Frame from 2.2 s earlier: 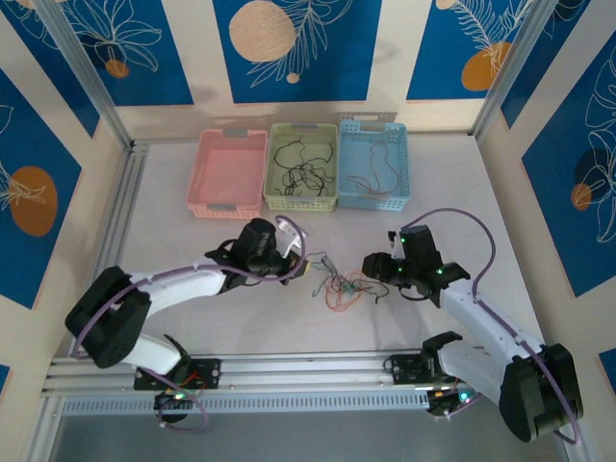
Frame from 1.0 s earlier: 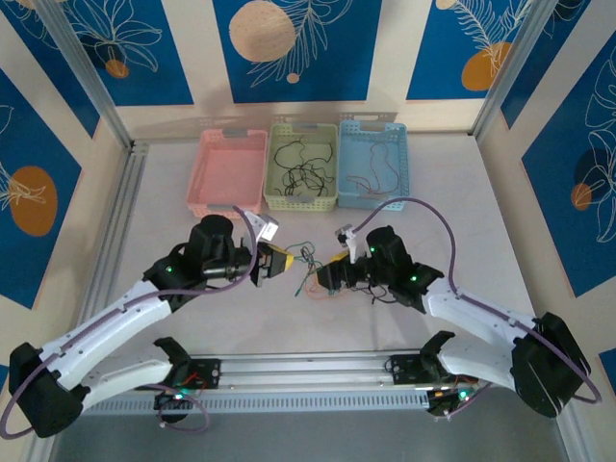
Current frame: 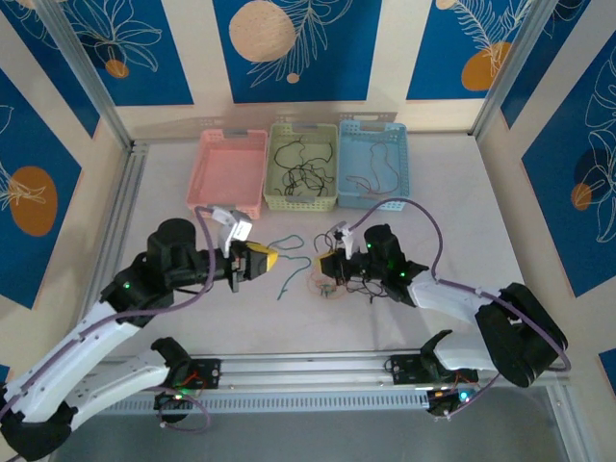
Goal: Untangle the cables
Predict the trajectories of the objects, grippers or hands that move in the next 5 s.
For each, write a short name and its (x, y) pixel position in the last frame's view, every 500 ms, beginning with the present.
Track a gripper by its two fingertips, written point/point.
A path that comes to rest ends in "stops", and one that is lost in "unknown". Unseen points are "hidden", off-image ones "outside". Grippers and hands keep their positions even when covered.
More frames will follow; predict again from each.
green cable: (292, 260) (269, 219) (247, 177) (242, 151) (238, 168) stops
green cable: (327, 290) (331, 291) (335, 292) (337, 293) (337, 293) (337, 293) (336, 293) (337, 290) (338, 292) (316, 292) (307, 293)
orange cable: (328, 282) (334, 283) (339, 284) (342, 284) (342, 284) (342, 284) (343, 284) (346, 282) (347, 280) (318, 269) (299, 264)
black cable: (346, 267) (354, 268) (361, 270) (364, 270) (364, 270) (364, 270) (363, 270) (365, 268) (367, 268) (343, 281) (328, 285)
robot's left gripper: (276, 255)/(277, 255) (257, 224)/(258, 224) (227, 166)/(228, 166) (230, 144)/(231, 144) (223, 145)/(236, 143) (227, 178)/(246, 177) (283, 278)/(297, 283) (316, 282)/(328, 287) (333, 282)/(335, 283) (313, 256)/(313, 257) (287, 245)/(288, 246)
robot's right gripper: (316, 261)/(317, 260) (335, 264)/(336, 264) (338, 264)/(340, 264) (339, 264)/(340, 264) (339, 265)/(340, 264) (337, 267)/(338, 266) (334, 262)/(335, 262) (338, 261)/(339, 260) (343, 261)/(344, 260) (347, 250)/(364, 245) (352, 254)/(368, 256)

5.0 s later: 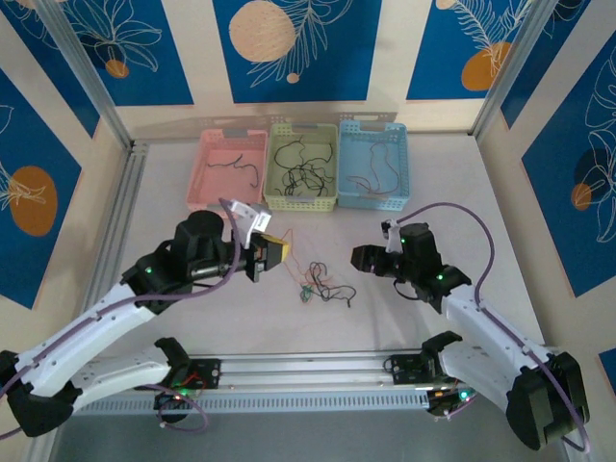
green cable: (307, 293) (296, 297) (275, 305) (284, 307) (284, 307) (289, 299) (325, 258) (389, 220) (354, 237) (323, 255) (314, 261)
orange cable: (299, 264) (288, 250) (293, 240) (286, 252) (297, 246) (307, 229) (349, 169) (362, 138) (335, 154) (335, 171) (338, 177)
black cable: (328, 285) (304, 295) (294, 300) stops
robot's left gripper: (287, 245)/(287, 246) (275, 215)/(276, 215) (279, 202)/(279, 203) (285, 205)/(285, 206) (288, 209)/(289, 209) (286, 210)/(288, 212) (249, 213)/(273, 231) (275, 265)/(299, 276) (300, 272)/(313, 280) (300, 264)/(317, 276) (315, 271)/(321, 275)
robot's right gripper: (352, 254)/(368, 256) (385, 230)/(404, 235) (358, 237)/(371, 233) (301, 270)/(309, 241) (273, 257)/(280, 227) (282, 233)/(282, 232) (330, 135)/(330, 134) (317, 115)/(318, 114) (303, 139)/(304, 139) (314, 138)/(314, 138) (314, 143)/(314, 143)

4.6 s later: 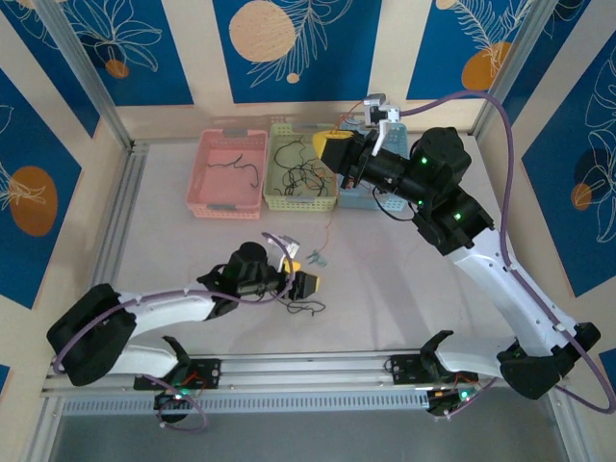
green cable: (317, 258) (314, 262) (303, 265) (252, 263) (244, 270) (245, 272) (247, 274) (250, 276) (266, 269) (274, 264) (278, 264)
orange cable: (336, 174) (339, 178) (354, 173) (427, 154) (404, 156) (395, 148) (385, 139) (370, 165) (367, 171) stops
robot's left gripper: (300, 265)/(318, 277) (316, 271)/(320, 274) (308, 276)/(309, 277) (260, 273)/(261, 273) (248, 280)/(249, 280) (250, 284)/(251, 284) (251, 285)/(252, 285) (253, 287)/(254, 287) (273, 282)/(273, 282) (282, 276)/(282, 276) (283, 279)/(284, 279)
robot's right gripper: (314, 138)/(315, 138) (315, 144)/(315, 143) (344, 137)/(345, 136) (423, 122)/(424, 122) (406, 122)/(406, 122) (396, 78)/(397, 78) (383, 81)/(384, 82) (368, 126)/(384, 135) (352, 161)/(364, 162) (312, 253)/(317, 242) (289, 269)/(293, 254)

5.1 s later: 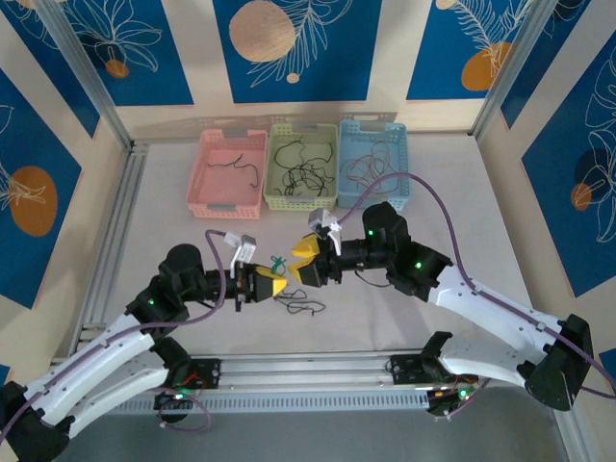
green cable: (279, 265) (280, 265) (282, 261) (281, 264) (282, 265) (282, 265) (281, 264) (281, 263) (283, 263) (283, 263) (293, 252)
robot's right gripper: (289, 269)/(292, 253) (286, 267)/(286, 260) (291, 261)/(291, 260) (301, 238)/(301, 237) (290, 270)/(293, 253) (286, 269)/(287, 259) (285, 264)/(285, 263) (288, 256)/(288, 255) (295, 258)/(295, 257) (295, 258)/(295, 258) (307, 247)/(307, 246)

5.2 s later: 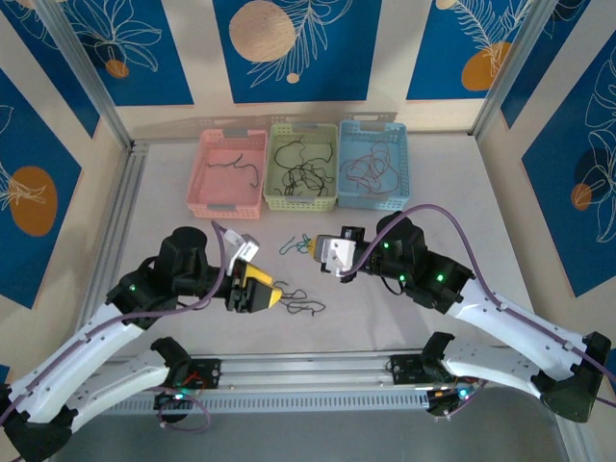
green cable: (298, 245) (300, 249) (301, 253) (301, 256) (301, 252) (301, 246) (302, 239) (299, 232) (296, 227) (298, 231) (301, 244)
robot's left gripper: (271, 280)/(280, 293) (278, 240)/(292, 258) (293, 236)/(301, 244) (295, 234)/(304, 244) (297, 238)/(297, 239) (254, 228)/(255, 228) (241, 220)/(260, 227) (266, 227)/(283, 232) (285, 214)/(296, 216) (292, 214)/(292, 215) (302, 230)/(302, 230)
robot's right gripper: (310, 246)/(310, 245) (311, 251)/(311, 250) (311, 255)/(311, 255) (311, 256)/(311, 255) (312, 256)/(312, 255) (312, 244)/(312, 243) (320, 243)/(320, 242) (323, 232)/(323, 232) (313, 234)/(313, 234) (310, 246)/(322, 228) (330, 254)/(335, 237)

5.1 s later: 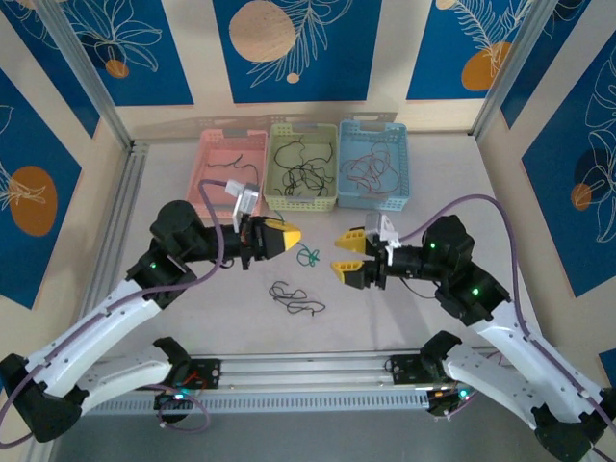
green cable: (301, 247) (302, 255) (302, 257) (302, 259) (307, 250) (313, 239) (310, 232) (302, 228) (275, 201) (240, 181) (236, 187)
robot's left gripper: (299, 233)/(299, 233) (301, 239)/(301, 240) (300, 241)/(300, 242) (302, 243)/(302, 244) (302, 244)/(302, 245) (298, 243)/(298, 244) (289, 246)/(290, 247) (292, 248)/(292, 248) (262, 199)/(263, 199) (238, 163)/(238, 163) (212, 171)/(241, 167)
robot's right gripper: (331, 264)/(335, 243) (314, 285)/(314, 262) (315, 280)/(316, 258) (314, 278)/(315, 261) (312, 268)/(312, 267) (341, 221)/(342, 221) (366, 219)/(367, 219) (364, 221)/(364, 221) (374, 213)/(390, 213) (377, 223)/(394, 223) (376, 229)/(392, 229)

